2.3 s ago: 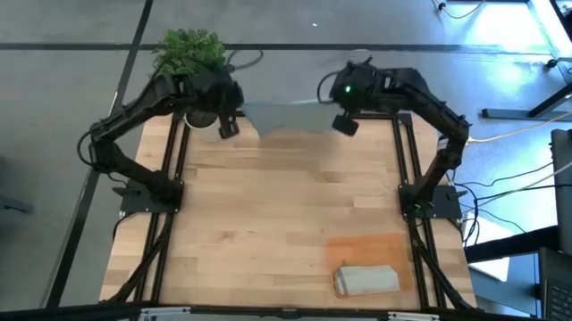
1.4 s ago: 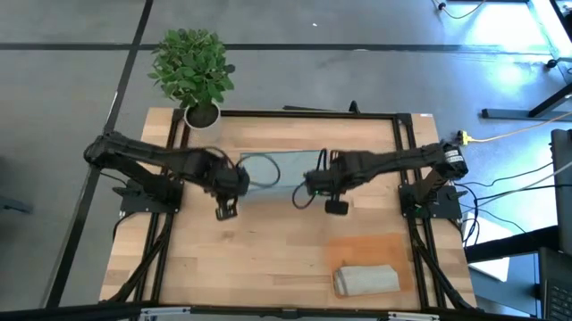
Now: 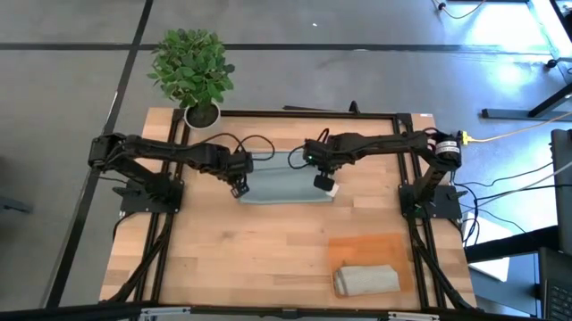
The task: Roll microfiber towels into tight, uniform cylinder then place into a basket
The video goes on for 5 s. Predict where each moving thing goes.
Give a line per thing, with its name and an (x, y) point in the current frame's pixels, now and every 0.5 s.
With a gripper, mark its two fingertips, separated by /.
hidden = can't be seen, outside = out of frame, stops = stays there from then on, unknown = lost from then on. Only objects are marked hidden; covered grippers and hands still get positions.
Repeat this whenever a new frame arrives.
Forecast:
robot's left gripper: (239, 175)/(239, 175) (240, 165)/(240, 165) (242, 157)/(242, 157) (240, 152)/(243, 156) (246, 175)/(248, 178) (241, 185)/(243, 189) (249, 202)/(250, 205) (246, 178)/(248, 182) (237, 181)/(239, 185) (245, 199)/(247, 203) (247, 193)/(249, 197)
robot's right gripper: (324, 166)/(324, 165) (322, 162)/(322, 161) (321, 159)/(323, 154) (319, 163)/(323, 152) (314, 198)/(316, 188) (320, 194)/(324, 185) (320, 177)/(326, 169) (303, 192)/(306, 182) (307, 192)/(311, 183) (310, 174)/(314, 166) (300, 189)/(302, 180)

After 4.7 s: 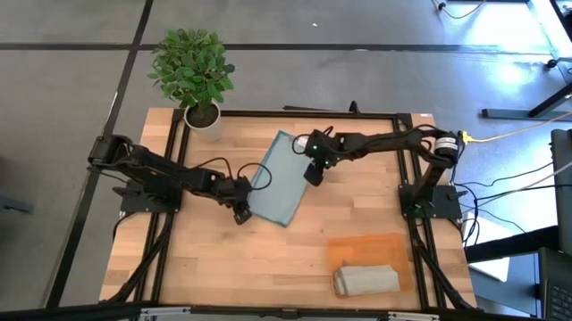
robot's left gripper: (249, 205)/(250, 208) (246, 190)/(248, 193) (244, 199)/(246, 202) (250, 209)/(252, 213) (252, 203)/(253, 207) (252, 201)/(254, 204) (252, 201)/(253, 205) (254, 209)/(254, 213) (255, 207)/(255, 211) (255, 207)/(255, 209) (262, 209)/(261, 214)
robot's right gripper: (308, 171)/(313, 163) (296, 198)/(298, 188) (297, 198)/(299, 189) (299, 187)/(301, 178) (302, 202)/(301, 191) (309, 213)/(303, 202) (310, 213)/(305, 203) (307, 211)/(306, 209) stops

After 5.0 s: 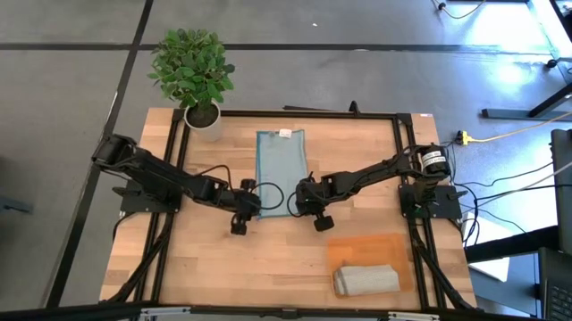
robot's left gripper: (262, 209)/(261, 214) (262, 212)/(261, 217) (259, 216)/(259, 217) (254, 215)/(254, 215) (257, 214)/(257, 215) (261, 212)/(260, 218) (263, 213)/(261, 219) (261, 215)/(259, 221) (258, 215)/(256, 221) stops

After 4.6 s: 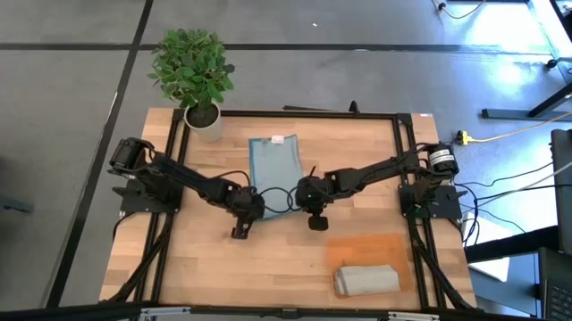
robot's left gripper: (255, 221)/(255, 221) (256, 214)/(256, 214) (253, 206)/(253, 206) (254, 205)/(254, 205) (254, 197)/(255, 200) (253, 190)/(256, 194) (255, 188)/(257, 193) (256, 195)/(257, 200) (257, 197)/(259, 202) stops
robot's right gripper: (303, 210)/(303, 210) (305, 209)/(305, 208) (306, 195)/(306, 195) (301, 192)/(301, 192) (297, 189)/(298, 182) (296, 195)/(296, 184) (300, 208)/(298, 196) (302, 204)/(300, 194) (301, 203)/(301, 199) stops

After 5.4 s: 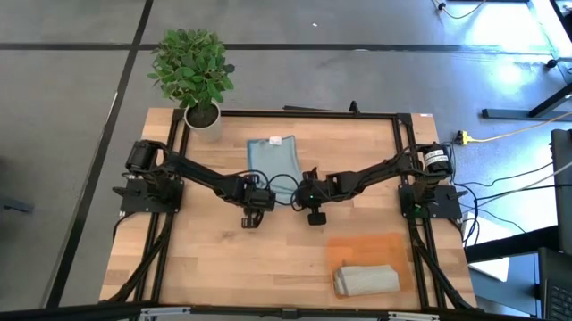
light blue microfiber towel: (273, 171) (271, 183) (271, 179) (271, 177) (272, 177) (271, 184) (271, 186) (270, 187) (268, 188) stops
robot's left gripper: (257, 203)/(257, 206) (253, 217)/(253, 217) (253, 211)/(253, 211) (253, 198)/(253, 198) (254, 202)/(254, 202) (252, 211)/(252, 211) (250, 211)/(250, 211) (250, 217)/(250, 217) (249, 219)/(249, 219) (249, 212)/(249, 212) (247, 209)/(248, 210)
robot's right gripper: (300, 202)/(300, 201) (300, 212)/(300, 212) (301, 204)/(301, 204) (301, 191)/(301, 191) (301, 191)/(301, 191) (301, 196)/(301, 196) (299, 197)/(299, 197) (300, 200)/(300, 200) (298, 200)/(298, 200) (297, 194)/(297, 194) (292, 191)/(294, 188)

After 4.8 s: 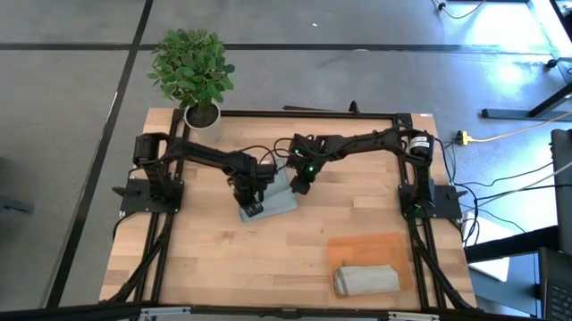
robot's left gripper: (247, 210)/(247, 210) (247, 206)/(249, 209) (244, 192)/(247, 195) (236, 184)/(239, 187) (232, 192)/(235, 195) (233, 199)/(236, 203) (242, 206)/(245, 209) (250, 211)/(253, 215) stops
robot's right gripper: (293, 192)/(294, 191) (291, 192)/(295, 187) (289, 190)/(292, 185) (286, 195)/(287, 188) (290, 213)/(286, 202) (294, 199)/(292, 188) (296, 178)/(298, 168) (297, 182)/(299, 172) (295, 186)/(296, 175) (291, 202)/(290, 192) (289, 199)/(289, 189)

